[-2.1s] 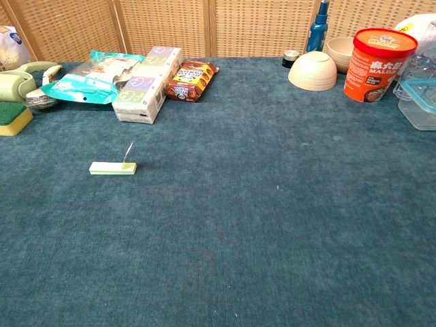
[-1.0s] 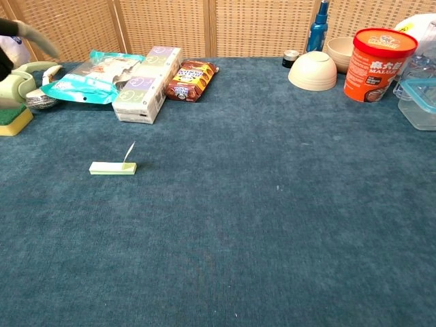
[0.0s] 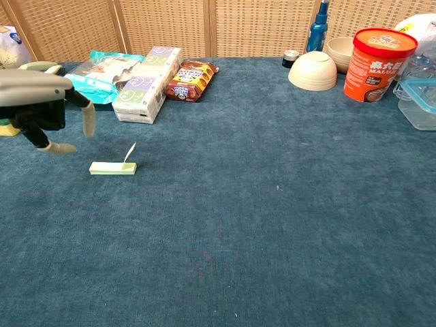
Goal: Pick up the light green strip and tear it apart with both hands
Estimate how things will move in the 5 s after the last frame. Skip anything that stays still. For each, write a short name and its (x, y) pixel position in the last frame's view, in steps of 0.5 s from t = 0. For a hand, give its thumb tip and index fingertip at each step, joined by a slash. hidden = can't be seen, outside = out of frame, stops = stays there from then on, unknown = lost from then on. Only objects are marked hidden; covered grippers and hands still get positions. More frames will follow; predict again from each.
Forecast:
light green sticky note pad: (113, 168) (113, 168) (113, 168) (113, 168) (113, 168) (113, 168) (113, 168) (111, 169) (109, 153) (111, 126) (130, 105)
light green paper sheet: (128, 155) (128, 155) (128, 155) (128, 155) (128, 155) (128, 155) (128, 155) (127, 157) (126, 144) (129, 120) (145, 98)
left robot hand: (75, 149)/(89, 135) (85, 162)/(96, 148) (93, 171)/(104, 158) (96, 172)/(106, 160) (97, 173)/(107, 161) (98, 174)/(108, 161) (98, 174)/(107, 162) (97, 175)/(105, 163) (94, 157)/(102, 145) (96, 129)/(106, 117) (113, 108)/(125, 95)

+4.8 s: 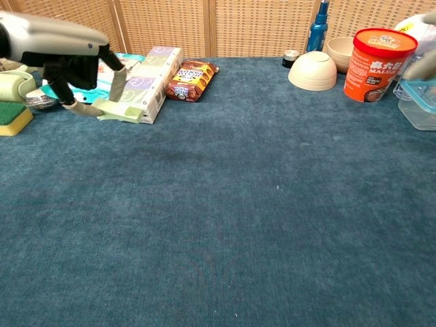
light green sticky note pad: (118, 110) (147, 97) (166, 96) (175, 94) (183, 92) (189, 96) (192, 98) (196, 98) (197, 100) (195, 101) (195, 103)
light green paper sheet: (134, 104) (162, 89) (183, 86) (197, 82) (207, 79) (214, 84) (218, 87) (223, 87) (224, 89) (223, 91) (221, 92)
left robot hand: (102, 114)/(113, 101) (129, 99)/(142, 87) (147, 97)/(161, 85) (156, 95)/(169, 83) (163, 93)/(176, 81) (169, 96)/(183, 85) (173, 98)/(187, 87) (177, 98)/(190, 87) (178, 100)/(191, 89) (176, 102)/(190, 91) (176, 104)/(190, 93)
right robot hand: (428, 80)/(422, 19) (344, 80)/(322, 21) (313, 80)/(297, 16) (301, 79)/(284, 17) (290, 88)/(272, 47) (273, 90)/(258, 70) (254, 84)/(241, 66) (240, 90)/(228, 70) (231, 94)/(219, 76) (226, 95)/(215, 80) (225, 95)/(219, 84)

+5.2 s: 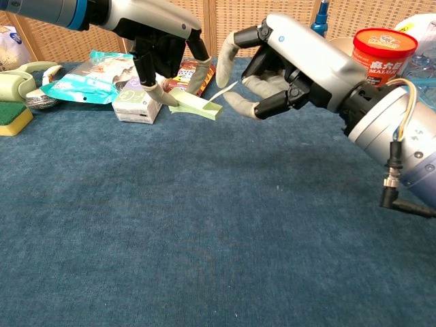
light green sticky note pad: (196, 104) (196, 106) (196, 108) (195, 108) (189, 104) (167, 107) (159, 111) (161, 113) (164, 136) (160, 141) (159, 141)
light green paper sheet: (221, 93) (221, 95) (220, 97) (223, 96) (225, 93) (239, 90) (290, 122) (306, 172) (307, 182) stops
left robot hand: (177, 105)/(190, 94) (178, 106)/(191, 95) (178, 108)/(191, 98) (177, 109)/(190, 99) (171, 109)/(183, 97) (151, 109)/(162, 99) (144, 112)/(155, 103) (146, 114)/(157, 105) (149, 114)/(167, 104) (131, 104)/(164, 77) (30, 87)/(66, 46)
right robot hand: (225, 94)/(221, 86) (224, 95)/(225, 91) (223, 97)/(225, 93) (227, 95)/(229, 90) (235, 91)/(237, 87) (251, 87)/(253, 83) (290, 94)/(279, 81) (321, 97)/(303, 43) (330, 93)/(312, 30) (333, 87)/(314, 23) (357, 81)/(337, 20)

